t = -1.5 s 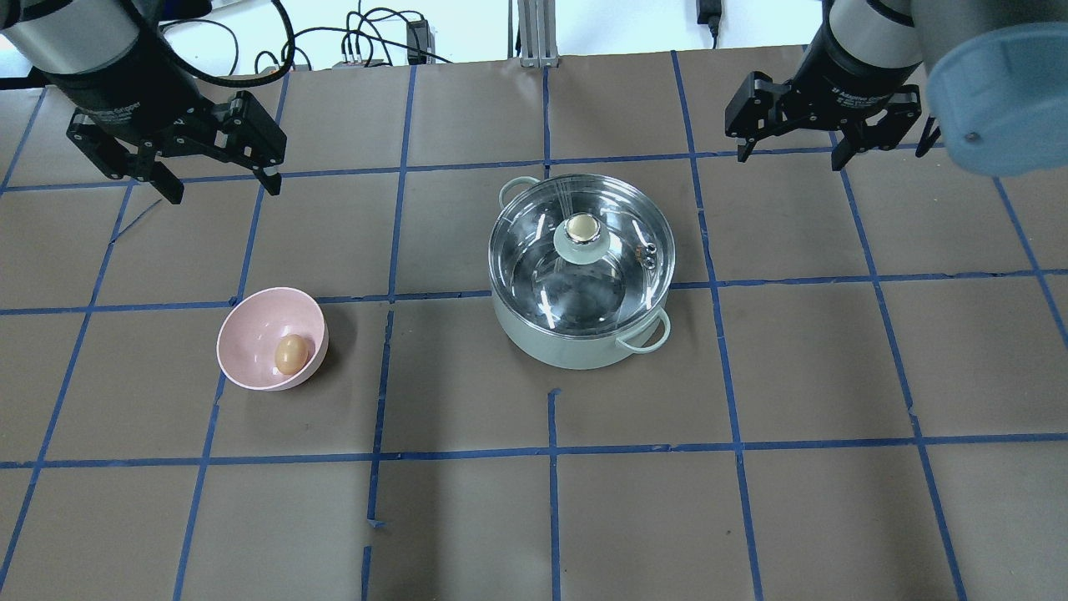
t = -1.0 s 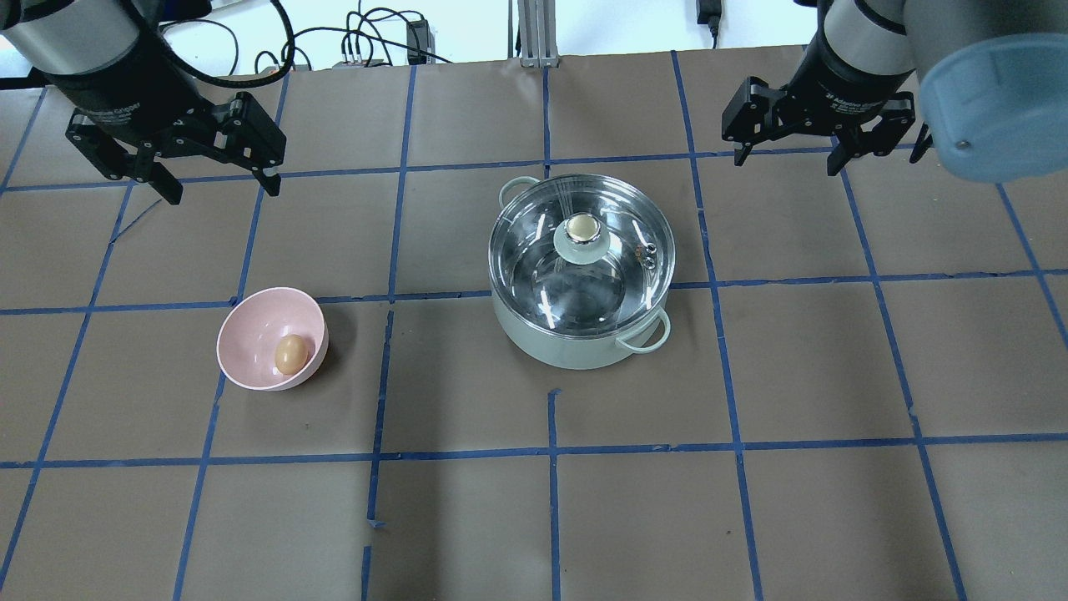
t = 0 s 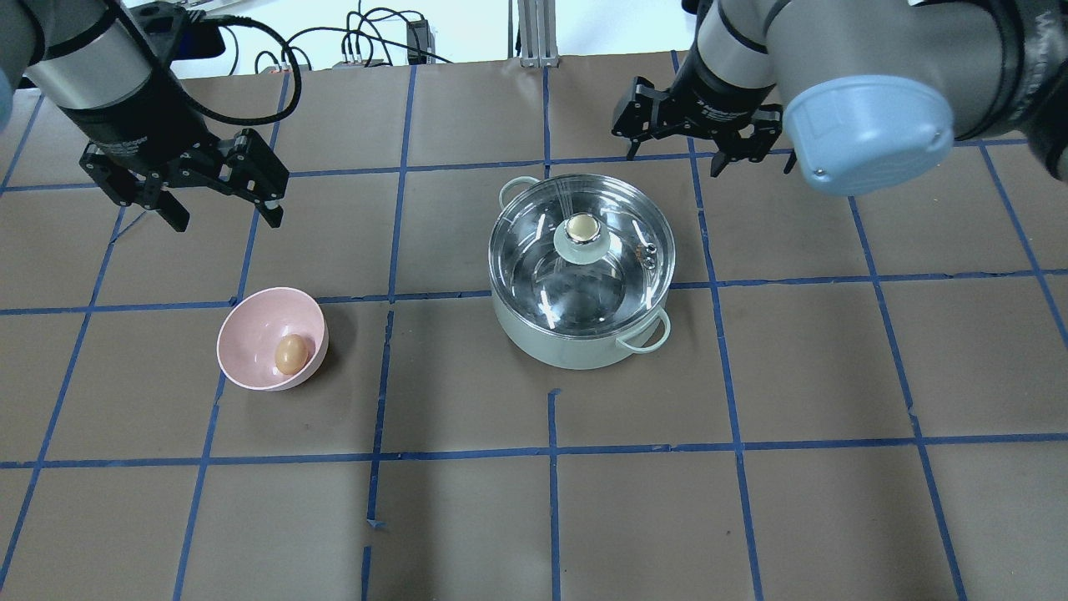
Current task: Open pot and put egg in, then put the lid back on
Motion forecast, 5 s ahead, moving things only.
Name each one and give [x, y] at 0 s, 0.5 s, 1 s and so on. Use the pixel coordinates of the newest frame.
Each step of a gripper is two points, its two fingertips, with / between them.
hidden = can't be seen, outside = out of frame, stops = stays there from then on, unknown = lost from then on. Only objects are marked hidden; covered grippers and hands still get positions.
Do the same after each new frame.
glass pot lid: [582, 254] [582, 254] [582, 254] [581, 253] [578, 251] [589, 243] [641, 216] [719, 203] [768, 202] [802, 200] [806, 212]
robot's left gripper: [188, 227]/[274, 222] [174, 278]/[248, 275] [210, 305]/[276, 303] [232, 321]/[295, 320] [235, 329]/[295, 332] [242, 338]/[300, 341] [244, 338]/[302, 341] [252, 343]/[308, 346] [262, 347]/[317, 348] [269, 351]/[318, 351] [285, 356]/[313, 355]
robot's right gripper: [635, 152]/[712, 168] [575, 167]/[649, 185] [546, 205]/[616, 215] [546, 216]/[614, 225] [558, 223]/[598, 228] [573, 210]/[612, 213] [614, 183]/[657, 188] [717, 158]/[762, 164] [750, 161]/[797, 166] [788, 160]/[835, 164] [791, 172]/[838, 176]

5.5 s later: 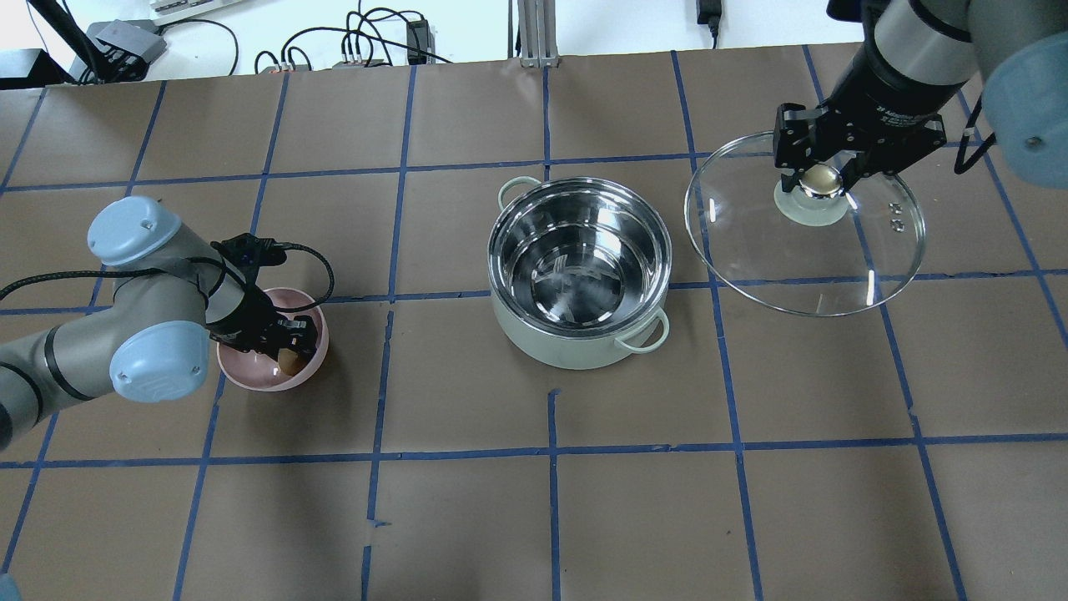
glass pot lid: [806, 222] [807, 220] [808, 219] [810, 219] [813, 219] [814, 219] [814, 219] [814, 219] [812, 216] [746, 212] [619, 220]
brown egg: [290, 356] [276, 340] [269, 322] [353, 280] [436, 239] [509, 221] [532, 240] [534, 261] stops
robot's left gripper: [285, 356]/[313, 356] [281, 351]/[309, 350] [251, 321]/[281, 319] [276, 248]/[310, 247] [417, 218]/[451, 217] [495, 216]/[529, 215] [518, 236]/[550, 238] [519, 243]/[554, 246] [493, 217]/[555, 221] [350, 205]/[427, 199] [212, 215]/[301, 204]
robot's right gripper: [790, 183]/[837, 186] [792, 180]/[838, 182] [793, 181]/[839, 182] [793, 181]/[839, 183] [796, 181]/[842, 182] [800, 180]/[846, 181] [800, 181]/[846, 182] [800, 181]/[846, 182] [798, 179]/[844, 180] [733, 175]/[778, 178] [596, 181]/[638, 182]

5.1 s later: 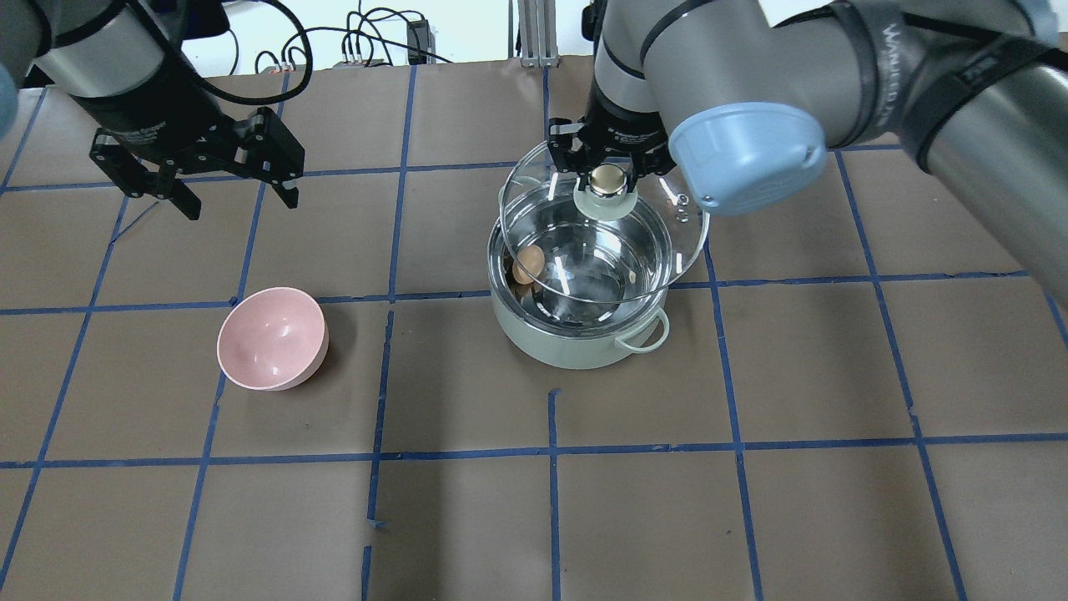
glass pot lid: [604, 220] [581, 235] [561, 249] [571, 252] stops
robot's left gripper: [202, 211]/[292, 200] [176, 190]/[269, 179] [189, 210]/[282, 204] [183, 194]/[277, 187] [187, 203]/[280, 195] stops
robot's right gripper: [587, 181]/[629, 183] [542, 199]/[581, 201] [542, 214]/[580, 216] [556, 231]/[594, 231] [564, 232]/[602, 231] [562, 221]/[599, 220] stops

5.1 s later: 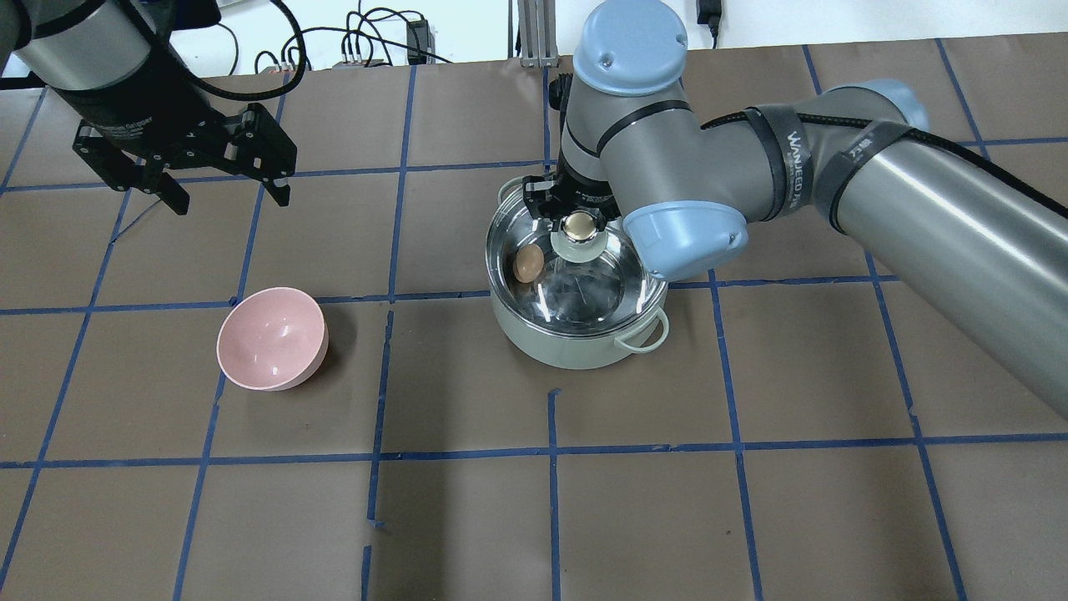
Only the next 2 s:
robot's right gripper: [559, 222]/[601, 222] [555, 205]/[609, 206] [585, 171]/[653, 175] [678, 147]/[758, 158] [721, 158]/[808, 169]

